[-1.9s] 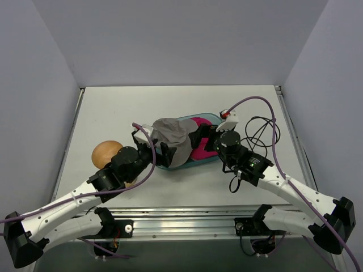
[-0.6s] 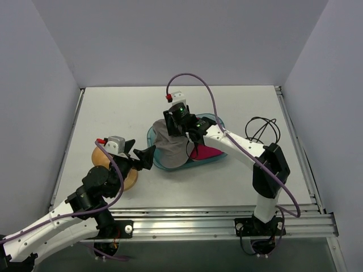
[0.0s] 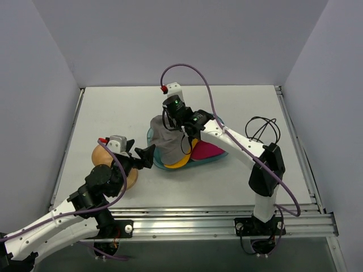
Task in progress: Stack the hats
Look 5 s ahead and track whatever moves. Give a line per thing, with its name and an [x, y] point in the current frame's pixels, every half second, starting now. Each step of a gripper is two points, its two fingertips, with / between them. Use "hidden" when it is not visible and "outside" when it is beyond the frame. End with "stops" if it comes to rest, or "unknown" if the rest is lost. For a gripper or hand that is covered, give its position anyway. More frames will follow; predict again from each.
grey bucket hat: [171, 138] [179, 133] [172, 127] [185, 123] [217, 115] [252, 117] [260, 135] [266, 135] stops
robot's right gripper: [173, 117]/[175, 116] [183, 113]/[185, 112] [172, 107]/[174, 106] [178, 99]/[180, 99] [198, 87]/[200, 87] [259, 94]/[261, 95] [276, 121]/[278, 122] [290, 124]/[292, 126] [290, 129]/[292, 130] [289, 135]/[290, 137] [290, 123]/[300, 132]

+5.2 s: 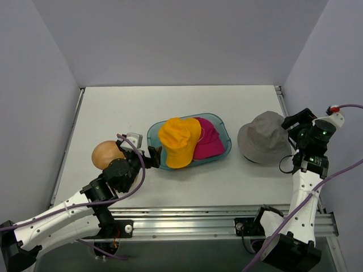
yellow bucket hat: [180, 142] [180, 142] [180, 142] [180, 142] [180, 142] [180, 142] [180, 142] [180, 142] [180, 139] [192, 126] [228, 112]
robot's right gripper: [287, 118]/[299, 129] [269, 110]/[280, 115] [251, 125]/[260, 128] [248, 144]/[256, 148] [245, 144]/[253, 148] [213, 133]/[224, 134] [179, 120]/[190, 118] [166, 131]/[176, 126] [174, 131]/[176, 130] [189, 107]/[191, 106] [226, 90]/[229, 90]

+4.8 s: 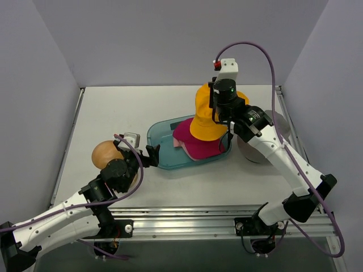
grey bucket hat: [265, 137] [265, 137] [265, 137] [265, 137] [265, 137] [261, 135] [258, 133] stops
yellow bucket hat: [216, 111] [253, 115] [266, 125] [263, 132] [264, 133] [261, 131] [258, 129] stops
robot's left gripper: [139, 140]/[159, 144] [139, 140]/[159, 144] [139, 140]/[159, 144] [157, 139]/[176, 146] [200, 126]/[216, 133] [200, 124]/[215, 130] [207, 116]/[223, 123] [223, 102]/[238, 110] [244, 110]/[258, 119] stops
robot's right gripper: [214, 92]/[216, 92] [269, 91]/[271, 92] [273, 118]/[275, 118] [273, 122]/[280, 126] [288, 112]/[300, 122] [268, 113]/[279, 120] [264, 109]/[275, 116] [298, 113]/[306, 124] [289, 122]/[294, 131] [282, 121]/[286, 129] [281, 122]/[284, 127]

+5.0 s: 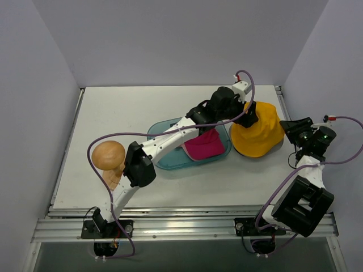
robot's left gripper: [243, 111]/[258, 119] [242, 112]/[257, 120] [241, 115]/[255, 123] [240, 116]/[255, 124] [240, 116]/[254, 124] [235, 118]/[249, 127] [222, 114]/[239, 124] [196, 126]/[213, 136] [182, 128]/[200, 136] [183, 118]/[201, 121] [198, 127]/[213, 130]
robot's right gripper: [281, 122]/[284, 127] [282, 126]/[282, 127] [282, 131]/[283, 132] [281, 134]/[281, 136] [280, 135]/[281, 137] [280, 137]/[282, 142] [290, 127]/[294, 133] [279, 104]/[285, 110] [221, 113]/[229, 115] [219, 126]/[229, 126] [232, 125]/[241, 126]

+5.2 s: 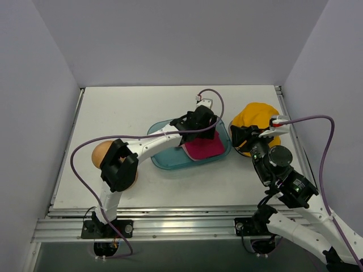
magenta baseball cap: [199, 138] [199, 136] [199, 130] [185, 115] [148, 125] [119, 148] [116, 163] [116, 164] [114, 162] [112, 159] [112, 159]
robot's left gripper: [197, 130]/[212, 133] [204, 132]/[207, 132] [202, 120]/[202, 120] [186, 104]/[186, 104] [147, 109]/[147, 109] [118, 139]/[118, 139] [114, 156]/[114, 156] [116, 157]/[116, 157] [116, 158]/[116, 158] [111, 155]/[117, 153] [96, 153]/[109, 147]

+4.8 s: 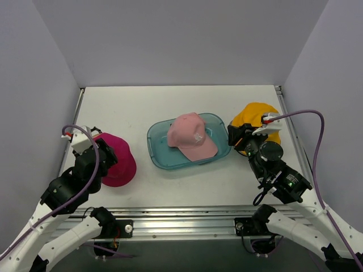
magenta baseball cap: [112, 159] [111, 159] [109, 159] [107, 159] [106, 159] [105, 159] [106, 160] [105, 158] [105, 165] stops
wooden hat stand: hidden hidden hidden [108, 159] [108, 159] [108, 159] [108, 160] [109, 162] [110, 167] stops
robot's left gripper: [100, 152]/[112, 148] [92, 150]/[105, 143] [90, 139]/[101, 132] [103, 131]/[114, 125] [94, 131]/[107, 125] [83, 148]/[97, 142] [90, 142]/[103, 136] [98, 133]/[110, 128] [94, 144]/[105, 137] [76, 152]/[91, 141] [89, 137]/[107, 129]
robot's right gripper: [229, 126]/[238, 126] [229, 126]/[239, 126] [231, 125]/[240, 126] [231, 126]/[240, 126] [231, 126]/[240, 126] [230, 126]/[240, 126] [230, 126]/[240, 126] [231, 126]/[240, 126] [231, 126]/[240, 126] [223, 126]/[233, 126] [153, 159]/[163, 149]

